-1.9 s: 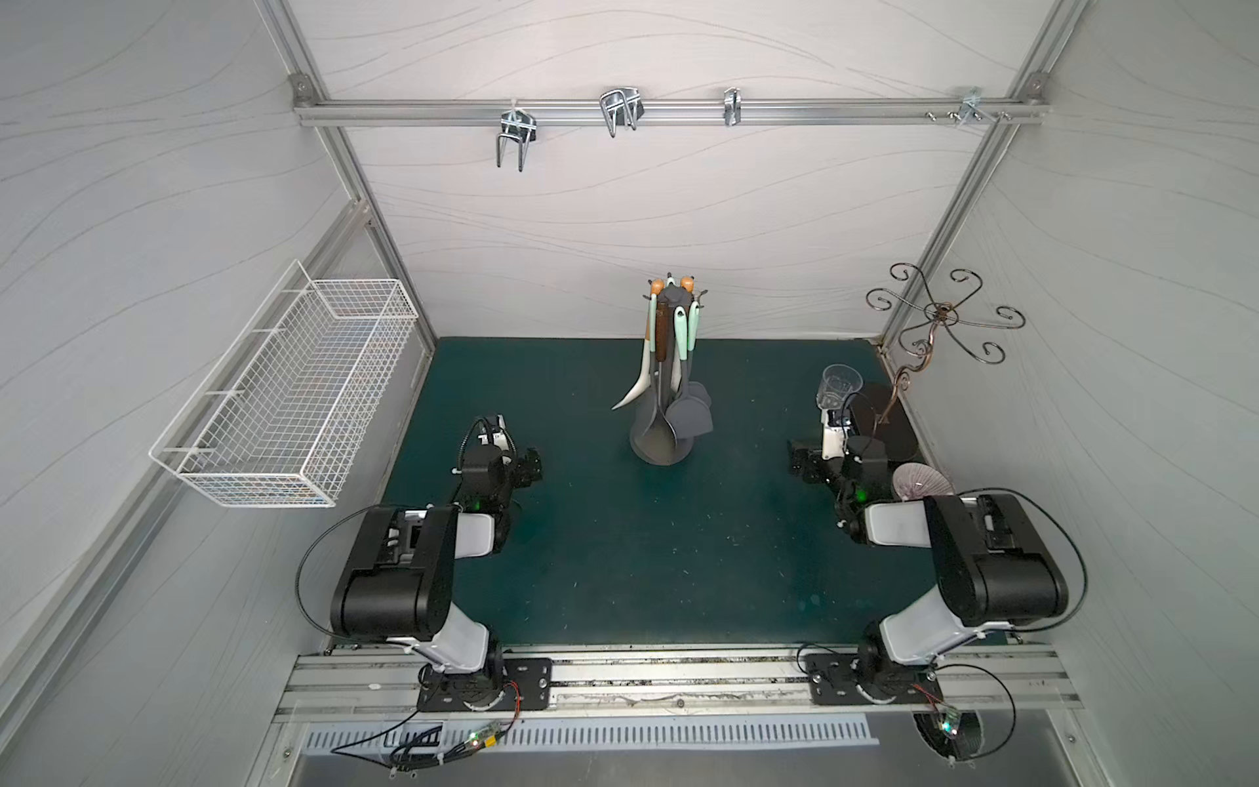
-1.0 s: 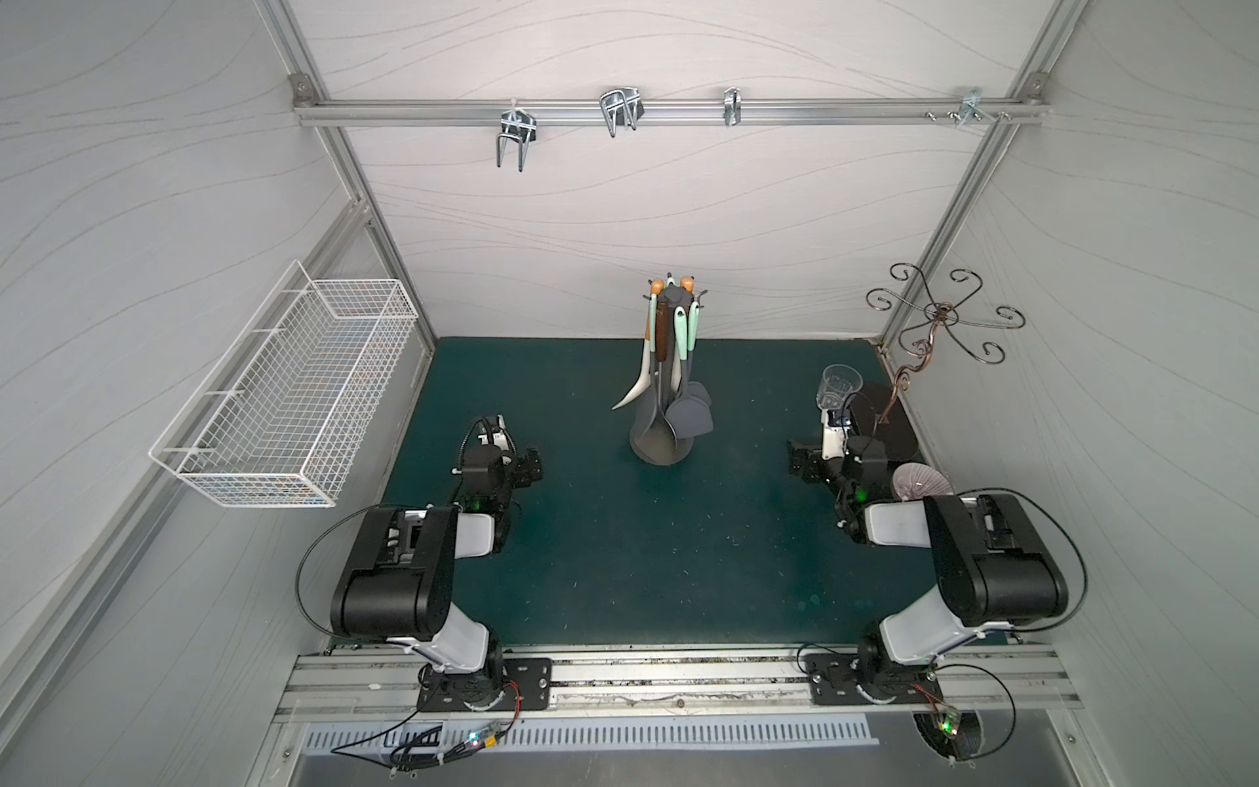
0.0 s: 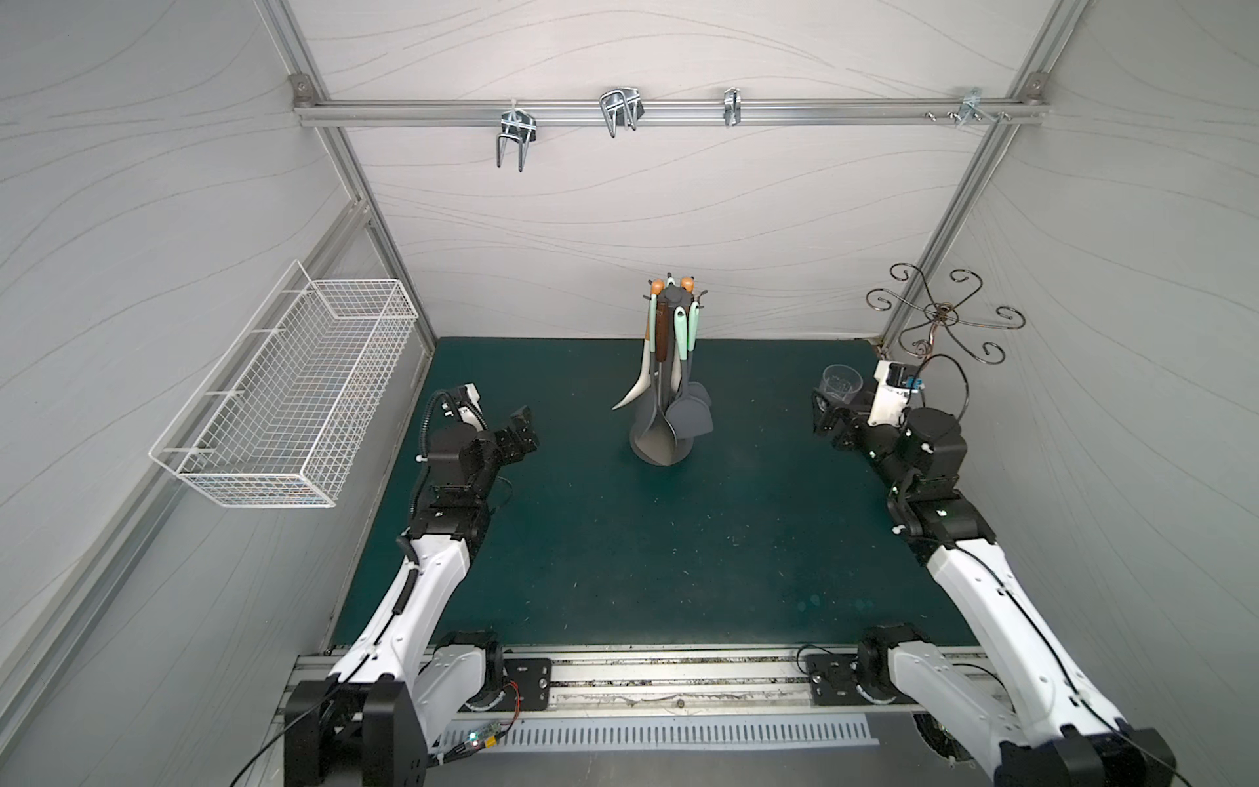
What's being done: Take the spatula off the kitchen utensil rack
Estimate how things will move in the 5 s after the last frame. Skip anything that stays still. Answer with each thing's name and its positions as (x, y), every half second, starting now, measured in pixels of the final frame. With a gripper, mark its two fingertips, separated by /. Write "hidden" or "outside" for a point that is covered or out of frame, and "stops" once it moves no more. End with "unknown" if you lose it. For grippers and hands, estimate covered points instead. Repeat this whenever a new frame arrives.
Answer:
grey spatula with mint handle: (687, 388) (687, 388) (687, 388) (686, 387) (686, 387) (685, 386) (685, 386) (688, 388) (694, 393) (712, 403) (768, 418)
left gripper: (529, 407)/(515, 413) (561, 420)/(541, 421) (601, 452)/(583, 448) (635, 479)/(619, 472) (641, 481)/(625, 478) (646, 484)/(631, 485) (651, 486)/(635, 490) (651, 486)/(635, 490) (651, 486)/(635, 490) (654, 486)/(639, 490) (665, 495)/(649, 498)
right gripper: (814, 393)/(826, 397) (808, 422)/(829, 417) (755, 432)/(779, 422) (710, 436)/(736, 422) (697, 410)/(720, 400) (685, 384)/(704, 378) (676, 364)/(690, 361) (680, 366)/(690, 364) (686, 371)/(694, 369) (700, 383)/(707, 381) (757, 390)/(765, 388)

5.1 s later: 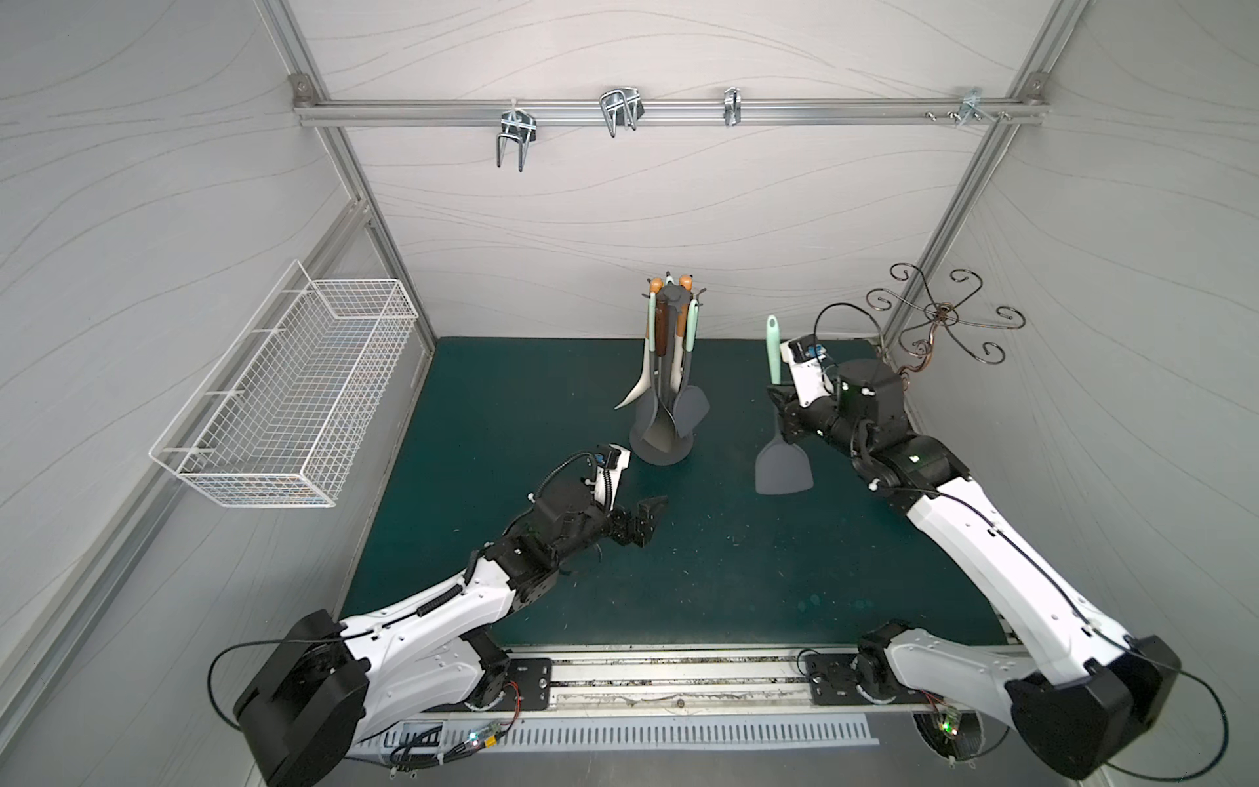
grey spatula with mint handle: (781, 421) (838, 477) (866, 504) (875, 517) (879, 519) stops
left gripper: (667, 498)/(651, 500) (693, 516)/(676, 518) (697, 515)/(679, 519) (694, 514)/(679, 517) (694, 514)/(679, 517) (696, 514)/(679, 517) (696, 514)/(679, 517) (681, 506)/(665, 511) (658, 491)/(642, 499) (654, 480)/(639, 489) (649, 447)/(635, 453)
right gripper: (771, 392)/(779, 390) (817, 428)/(825, 426) (834, 445)/(843, 443) (842, 464)/(852, 462) (852, 470)/(862, 468) (858, 474)/(868, 472) (856, 473)/(876, 471) (838, 434)/(862, 431) (783, 425)/(805, 417) (770, 422)/(795, 419) (743, 409)/(766, 400)

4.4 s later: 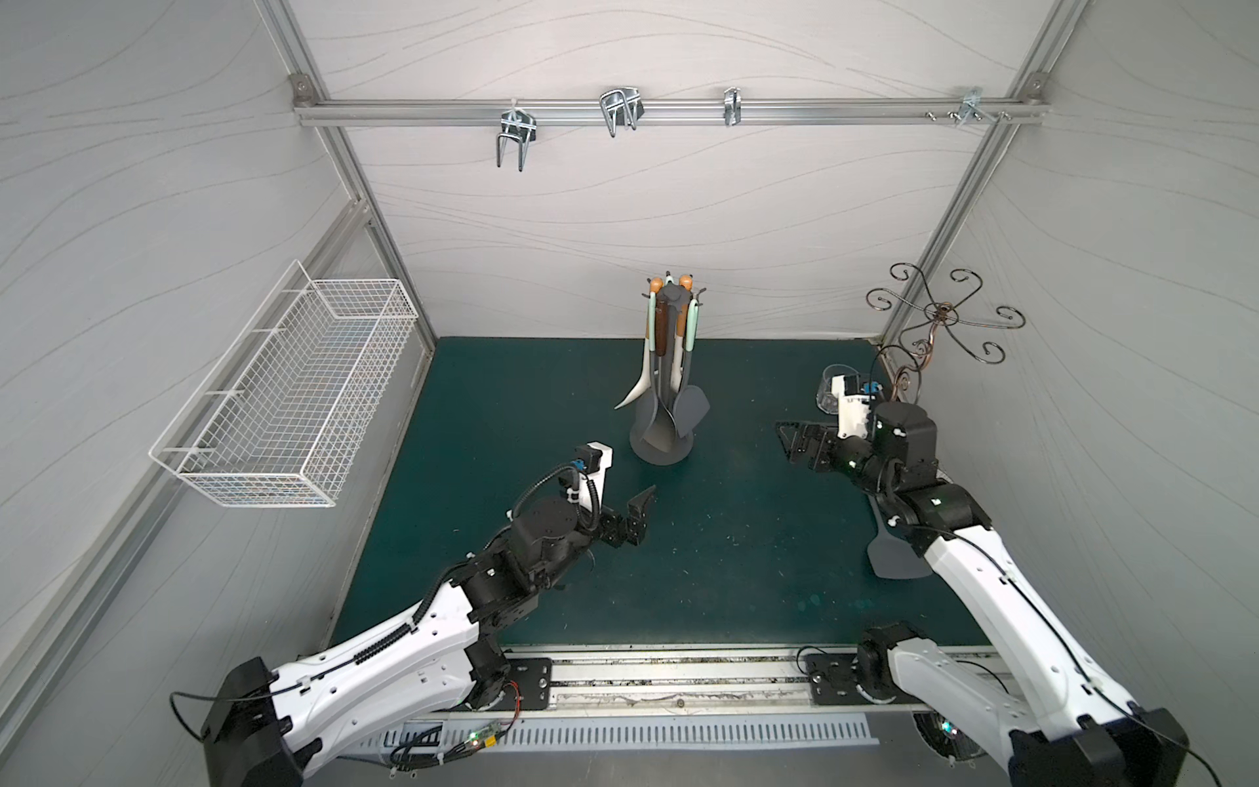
grey spatula with mint handle: (690, 374) (690, 374) (690, 374) (690, 374) (690, 374) (690, 374) (689, 375) (685, 377) (692, 384) (708, 393) (720, 400)
left gripper: (655, 486)/(639, 496) (650, 454)/(636, 460) (645, 421)/(632, 424) (643, 395)/(631, 395) (651, 395)/(639, 393) (651, 395)/(639, 393) (651, 393)/(639, 391) (651, 392)/(639, 390) (652, 393)/(640, 391) (656, 400)/(644, 398) (657, 405)/(645, 403)
right gripper: (775, 425)/(801, 423) (748, 412)/(772, 404) (722, 398)/(743, 385) (699, 382)/(718, 366) (690, 362)/(706, 351) (682, 364)/(696, 353) (678, 366)/(691, 357) (677, 366)/(687, 361) (685, 369)/(693, 365) (697, 374)/(705, 370) (706, 377)/(714, 373)

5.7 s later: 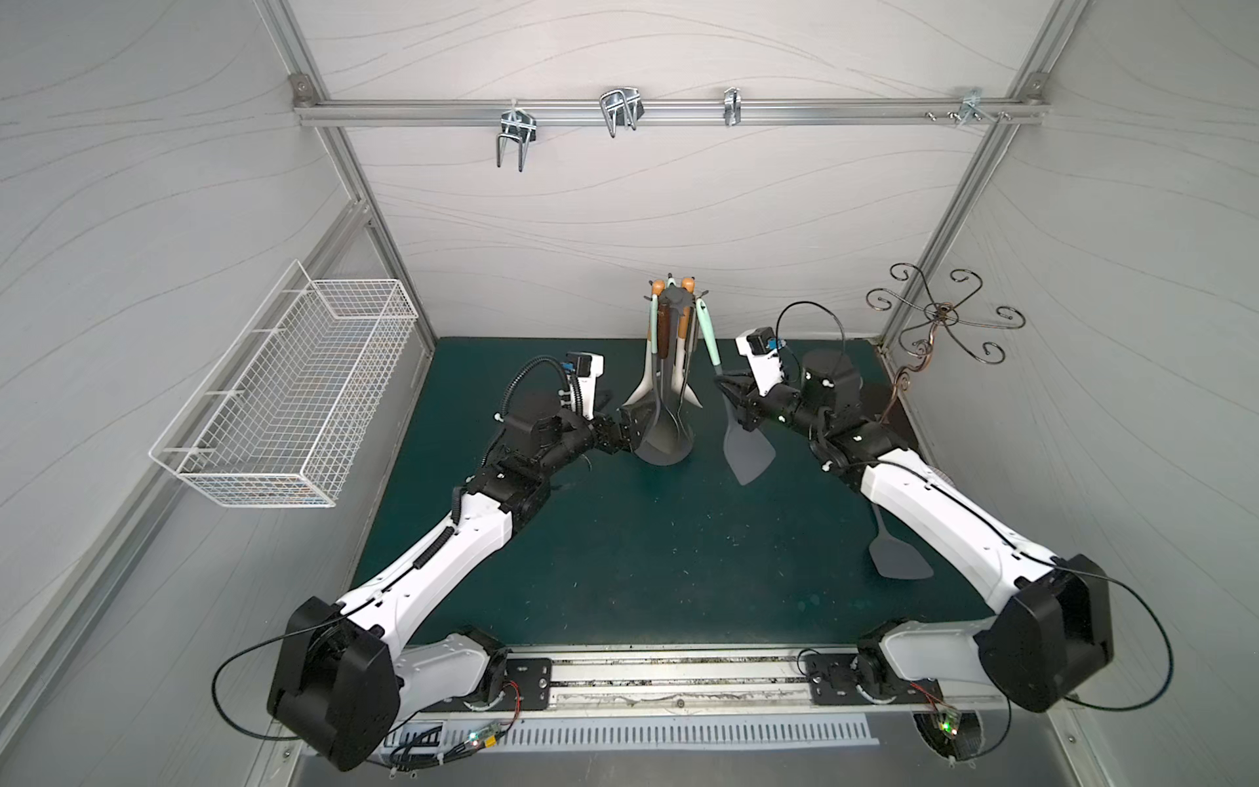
grey spatula with mint handle: (738, 407) (746, 409) (753, 409) (784, 432) (813, 458) (832, 492) (839, 513) (839, 520) stops
left gripper: (657, 405)/(645, 403) (657, 403)/(645, 401) (659, 403)/(647, 401) (686, 441)/(673, 439) (712, 478)/(696, 476) (719, 502)/(703, 500) (713, 513)/(697, 510) (712, 514)/(696, 511) (711, 513)/(695, 510) stops
right gripper: (716, 382)/(724, 378) (722, 382)/(730, 378) (734, 380)/(742, 376) (764, 399)/(773, 396) (793, 420)/(803, 418) (810, 451)/(820, 449) (819, 472)/(828, 470) (820, 480)/(830, 478) stops

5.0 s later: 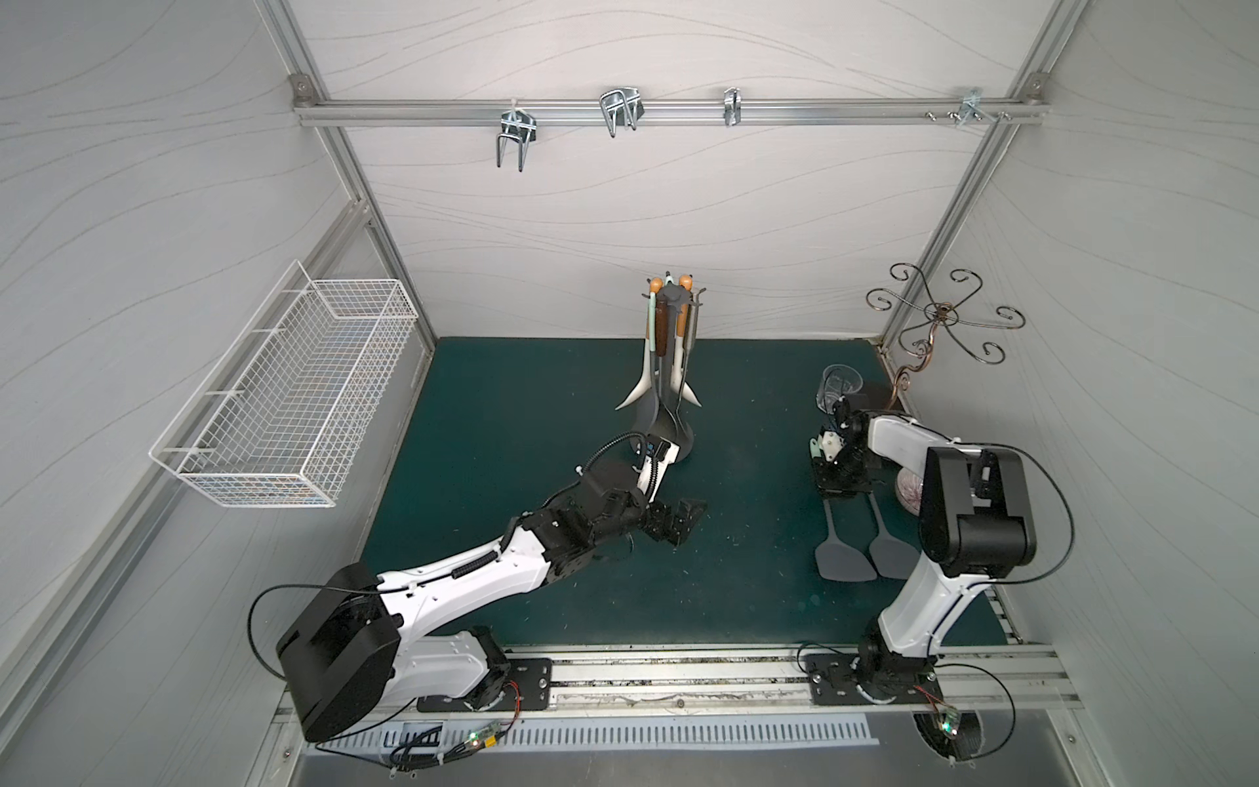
left gripper: (706, 506)/(690, 504) (704, 506)/(688, 504) (700, 505)/(684, 504) (693, 501)/(677, 504) (677, 498)/(659, 506) (669, 486)/(651, 496) (667, 476)/(649, 482) (654, 437)/(639, 438) (657, 423)/(643, 423) stops
right gripper: (818, 488)/(830, 486) (814, 485)/(834, 483) (810, 468)/(831, 465) (792, 449)/(814, 441) (761, 468)/(793, 453) (746, 464)/(779, 445) (730, 439)/(759, 419) (717, 393)/(736, 375) (700, 368)/(712, 352) (689, 356)/(698, 340) (681, 357)/(690, 348)

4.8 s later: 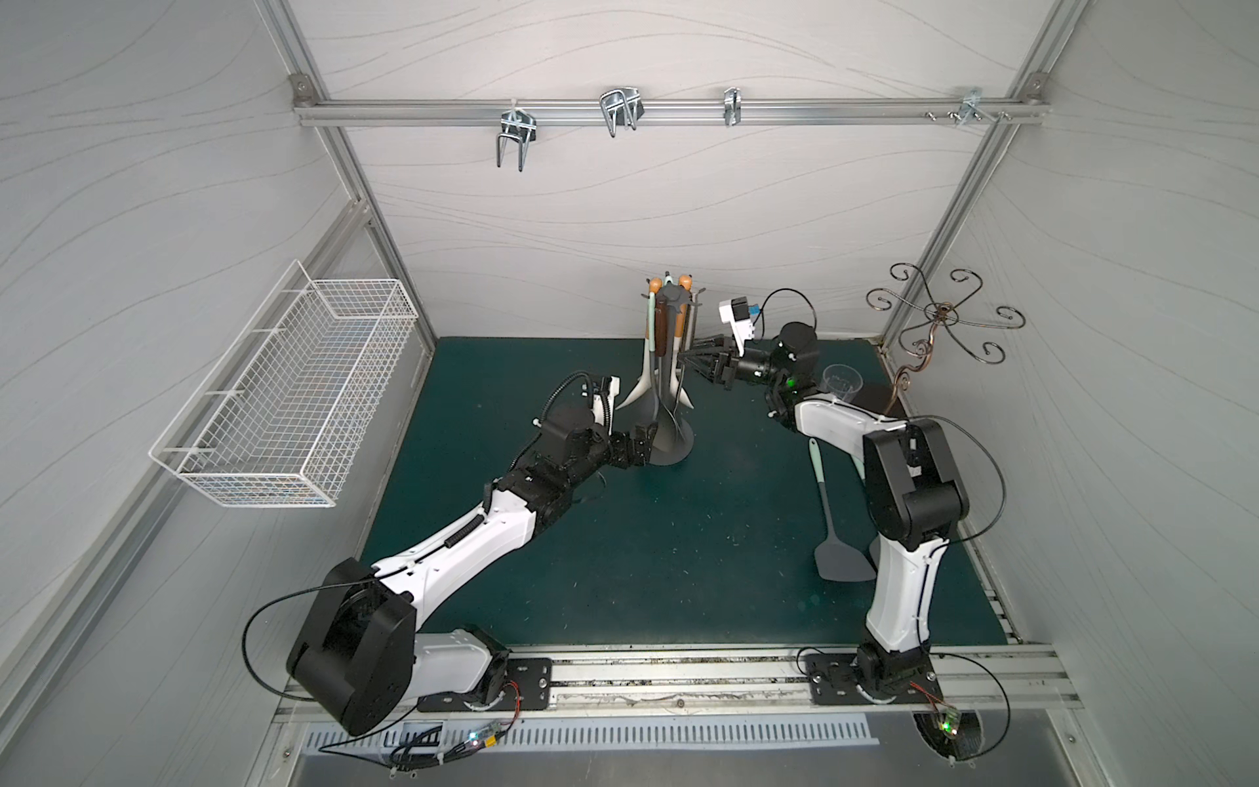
steel spatula: (685, 366) (683, 366) (687, 370) (694, 375) (711, 386) (725, 391) (748, 421) (774, 460) (782, 490) (775, 504) (773, 510)
left gripper: (659, 425)/(645, 425) (657, 423)/(643, 423) (657, 423)/(643, 423) (657, 423)/(643, 423) (658, 418)/(644, 420) (667, 425)/(653, 426) (675, 433)/(660, 436) (672, 465)/(656, 469) (666, 478)/(650, 484) stops
right gripper: (683, 356)/(692, 344) (679, 358)/(687, 354) (685, 362)/(691, 356) (693, 360)/(699, 354) (707, 365)/(715, 359) (726, 372)/(734, 368) (753, 386)/(761, 384) (780, 402)/(788, 400) (777, 421)/(786, 421) (764, 434)/(774, 434) (761, 446)/(771, 446)

